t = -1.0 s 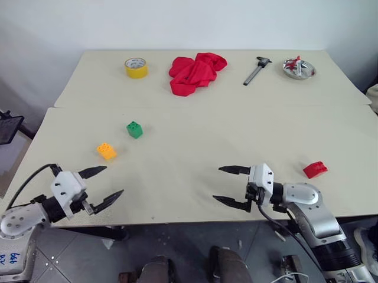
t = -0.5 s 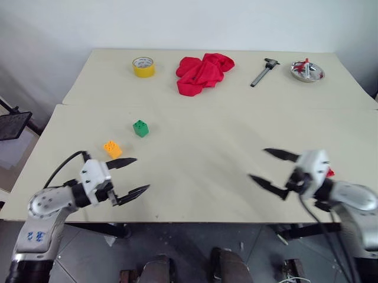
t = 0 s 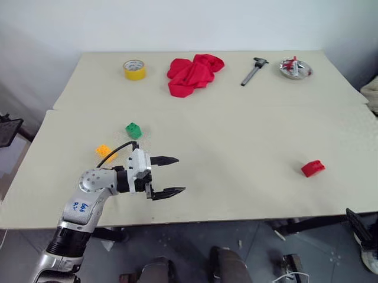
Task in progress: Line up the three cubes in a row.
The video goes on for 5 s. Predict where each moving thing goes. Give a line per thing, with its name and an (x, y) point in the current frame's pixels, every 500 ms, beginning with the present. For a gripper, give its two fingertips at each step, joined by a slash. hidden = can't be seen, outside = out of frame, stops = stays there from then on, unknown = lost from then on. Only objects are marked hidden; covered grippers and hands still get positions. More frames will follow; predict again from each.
red toy cube: (313, 169) (320, 170) (305, 168) (239, 180) (227, 176) (226, 176) (232, 177) (229, 176) (230, 177) stops
green toy cube: (133, 131) (139, 129) (139, 129) (134, 130) (132, 131) (132, 131) (139, 129) (135, 129) (148, 120) (174, 149) (195, 173)
left gripper: (179, 160)/(186, 188) (186, 160)/(190, 189) (182, 163)/(187, 191) (169, 167)/(175, 195) (139, 166)/(152, 191) (107, 147)/(128, 164) (120, 111)/(138, 125) (138, 124)/(148, 132) (150, 111)/(159, 123) (178, 142)/(183, 155) (203, 166)/(204, 185)
right gripper: (377, 203)/(347, 208) (334, 165)/(306, 169) (309, 166)/(299, 170) (239, 172)/(237, 186) (231, 161)/(230, 180) (241, 150)/(238, 178) (255, 149)/(246, 176) (255, 150)/(243, 176) (257, 156)/(245, 181) (258, 164)/(248, 191) (259, 170)/(251, 198)

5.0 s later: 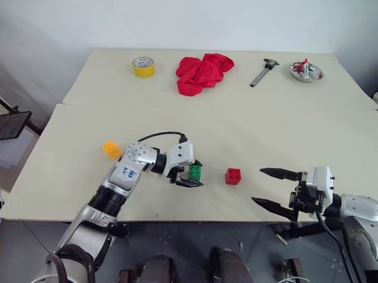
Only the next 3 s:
orange toy cube: (112, 150) hidden (107, 152) (113, 153) (129, 154) (152, 165) (155, 176)
left gripper: (203, 166)/(204, 185) (129, 150)/(143, 168) (64, 163)/(88, 172) (102, 148)/(118, 161) (132, 149)/(140, 161) (162, 160)/(162, 174) (165, 170)/(164, 186)
right gripper: (259, 170)/(251, 198) (235, 161)/(228, 191) (220, 159)/(214, 191) (224, 165)/(219, 197) (227, 166)/(221, 197) (232, 168)/(225, 199) (236, 170)/(229, 201)

